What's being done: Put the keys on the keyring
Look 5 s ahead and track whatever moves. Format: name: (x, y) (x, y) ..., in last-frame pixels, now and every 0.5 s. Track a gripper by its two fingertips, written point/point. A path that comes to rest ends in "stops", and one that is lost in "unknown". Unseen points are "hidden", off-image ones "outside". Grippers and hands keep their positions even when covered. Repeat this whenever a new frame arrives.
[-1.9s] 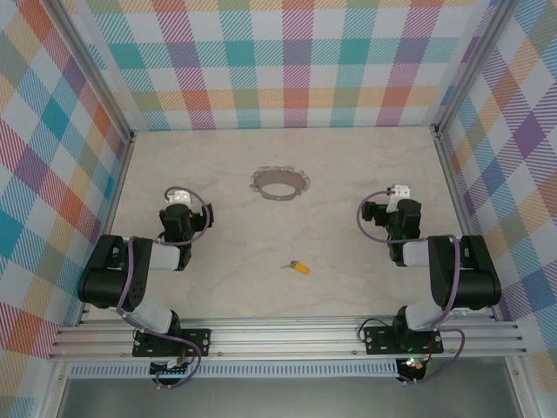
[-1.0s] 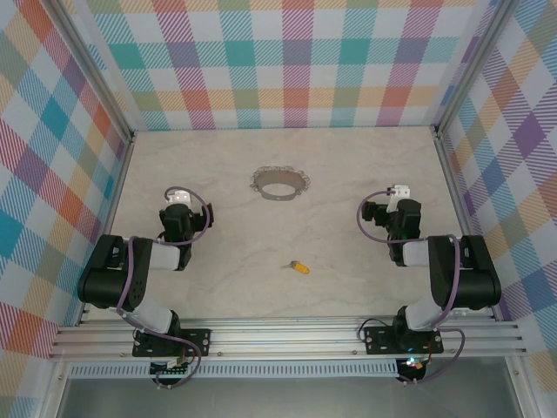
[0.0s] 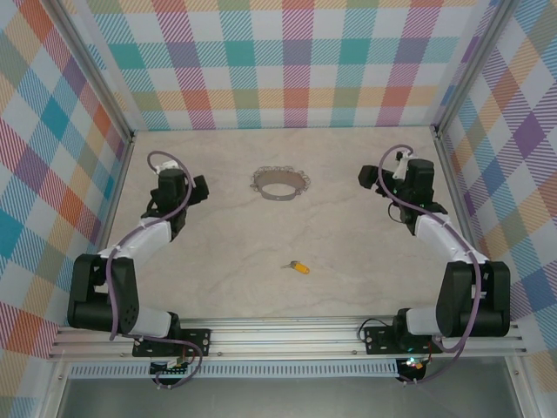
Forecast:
metal oval key organizer with rings: (279, 183) (279, 183) (279, 183) (279, 183) (279, 183) (279, 183) (279, 183) (278, 185) (271, 197) (263, 212) (263, 214)
robot's left gripper: (167, 190)/(196, 181) (202, 202)/(227, 190) (199, 199)/(225, 186) (193, 200)/(218, 186) (193, 199)/(218, 184) (193, 200)/(218, 185) (194, 200)/(219, 185) (195, 200)/(219, 185) (197, 204)/(222, 189) (199, 212)/(222, 196) (201, 213)/(223, 196)
robot's right gripper: (364, 171)/(389, 179) (314, 183)/(332, 186) (293, 196)/(306, 192) (295, 191)/(303, 188) (292, 190)/(300, 187) (295, 190)/(301, 187) (295, 191)/(300, 189) (298, 188)/(298, 188) (294, 197)/(294, 197) (286, 211)/(286, 211) (280, 217)/(291, 211)

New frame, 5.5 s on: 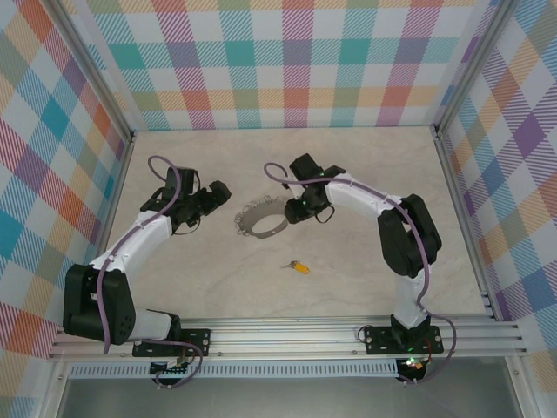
metal oval key organizer with rings: (263, 217) (263, 217) (263, 217) (263, 217) (262, 216) (265, 212) (270, 206) (271, 205) (272, 203) (273, 203) (268, 205)
robot's left gripper: (202, 211)/(224, 194) (203, 211)/(225, 195) (204, 206)/(226, 189) (205, 207)/(228, 191) (205, 206)/(228, 189) (210, 195)/(232, 180) (233, 175)/(244, 170) (273, 178)/(278, 177) (283, 177)/(287, 176) (277, 180)/(283, 179) (249, 172)/(258, 170)
robot's right gripper: (291, 218)/(301, 214) (287, 221)/(295, 220) (288, 219)/(295, 219) (286, 216)/(292, 216) (289, 215)/(289, 215) (284, 194)/(284, 194) (283, 193)/(283, 193) (284, 186)/(284, 186) (288, 187)/(288, 186) (289, 185)/(289, 185) (279, 182)/(279, 182)

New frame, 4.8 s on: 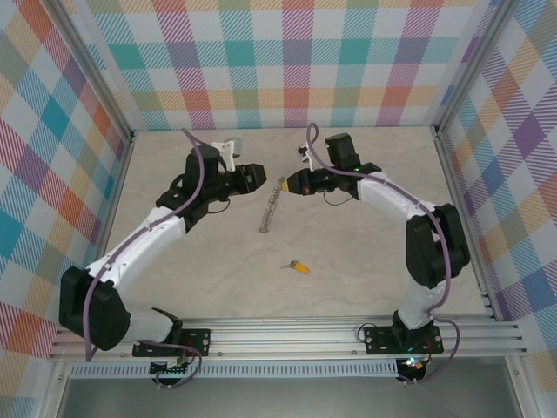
metal oval key organizer with rings: (272, 205) (260, 205) (261, 209) (262, 213) (262, 214) (262, 214) (262, 214) (262, 214) (262, 214) (265, 211) (286, 196)
robot's right gripper: (284, 187)/(284, 187) (281, 190)/(282, 190) (287, 208)/(287, 208) (288, 212)/(295, 211) (287, 210)/(296, 210) (285, 215)/(294, 215) (285, 212)/(293, 213) (287, 212)/(292, 212) (288, 213)/(290, 213) (290, 213)/(290, 213) (289, 177)/(289, 177)

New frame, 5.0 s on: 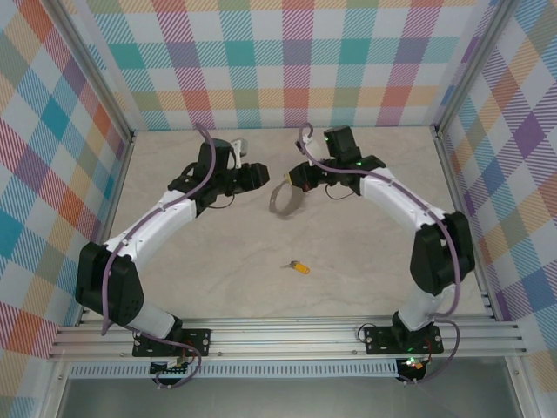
metal oval key organizer with rings: (286, 196) (278, 190) (279, 191) (282, 187) (284, 185) (280, 186) (283, 186) (286, 184) (286, 185) (283, 187) (289, 187)
robot's left gripper: (257, 177)/(267, 174) (266, 160)/(271, 160) (271, 150)/(275, 151) (274, 154)/(277, 155) (279, 159)/(282, 160) (280, 160)/(284, 162) (284, 162)/(287, 163) stops
robot's right gripper: (289, 178)/(289, 178) (291, 165)/(291, 165) (288, 167)/(288, 167) (286, 163)/(286, 163) stops

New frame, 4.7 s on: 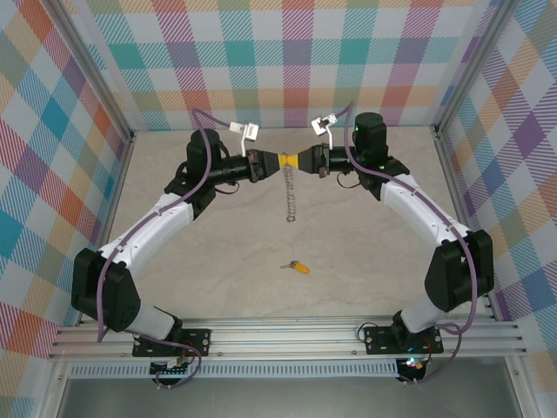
metal oval key organizer with rings: (289, 187) (290, 187) (293, 187) (290, 187) (292, 189) (294, 189) (296, 189) (298, 191) (296, 191) (296, 183) (299, 174)
robot's left gripper: (284, 159)/(286, 159) (286, 160)/(286, 160) (280, 165)/(280, 165) (278, 166)/(278, 166) (290, 164)/(290, 164) (291, 164)/(291, 164) (292, 162)/(292, 162) (294, 164)/(294, 164) (295, 164)/(295, 164) (270, 142)/(283, 144) (280, 140)/(284, 140)
robot's right gripper: (288, 161)/(288, 161) (288, 161)/(289, 160) (309, 155)/(314, 154) (305, 162)/(310, 162) (301, 163)/(303, 163) (302, 162)/(304, 161) (298, 165)/(299, 164) (297, 163)/(297, 163) (297, 162)/(297, 162) (303, 155)/(303, 155) (310, 138)/(310, 138)

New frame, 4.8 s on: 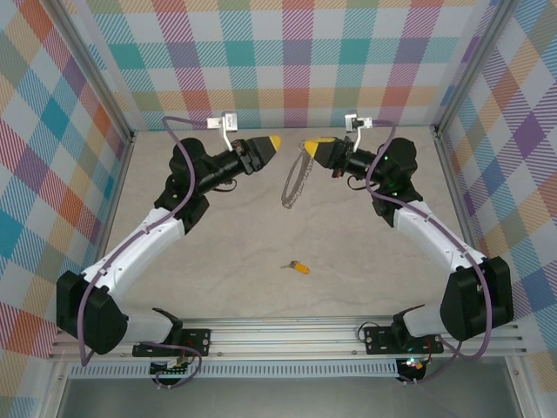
metal oval key organizer with rings: (298, 175) (302, 171) (306, 168) (302, 166) (297, 169) (297, 170) (303, 176) (307, 174) (308, 175) (310, 186) (309, 188)
robot's left gripper: (272, 140)/(280, 139) (294, 146)/(298, 146) (293, 139)/(297, 140) (296, 139)/(299, 140) (298, 141)/(300, 141) (299, 140)/(300, 141) (300, 140)/(300, 140) (308, 148)/(308, 148) (308, 152)/(308, 152) stops
robot's right gripper: (306, 144)/(306, 144) (310, 134)/(310, 134) (309, 134)/(309, 133) (306, 135)/(306, 135) (305, 136)/(305, 136) (303, 136)/(303, 136) (302, 136)/(303, 134) (329, 140)/(334, 138) (318, 155)/(319, 151) (313, 156)/(315, 153) (317, 158)/(319, 155)

